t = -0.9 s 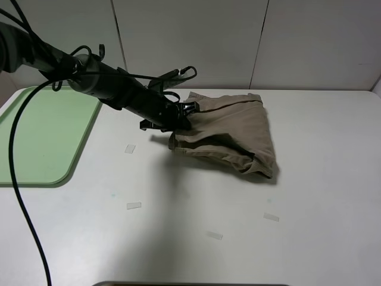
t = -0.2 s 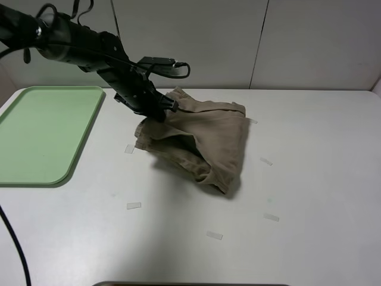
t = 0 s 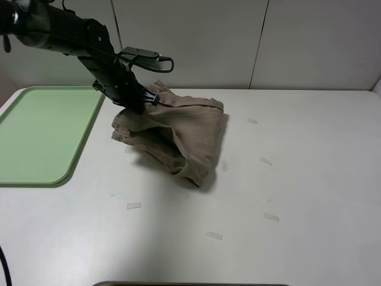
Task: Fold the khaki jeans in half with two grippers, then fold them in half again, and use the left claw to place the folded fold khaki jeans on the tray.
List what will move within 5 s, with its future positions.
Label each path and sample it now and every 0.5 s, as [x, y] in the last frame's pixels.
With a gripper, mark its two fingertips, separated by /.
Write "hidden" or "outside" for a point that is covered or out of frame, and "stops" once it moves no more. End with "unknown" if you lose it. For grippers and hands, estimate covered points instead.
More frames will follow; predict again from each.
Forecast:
folded khaki jeans: [174, 132] [115, 127] [70, 123] [44, 122] [37, 124] stops
left gripper: [142, 112]/[139, 115] [85, 106]/[82, 109] [40, 102]/[36, 104] [13, 99]/[8, 102] [16, 101]/[0, 101] [22, 77]/[0, 71] [22, 41]/[0, 35] outside outside outside outside

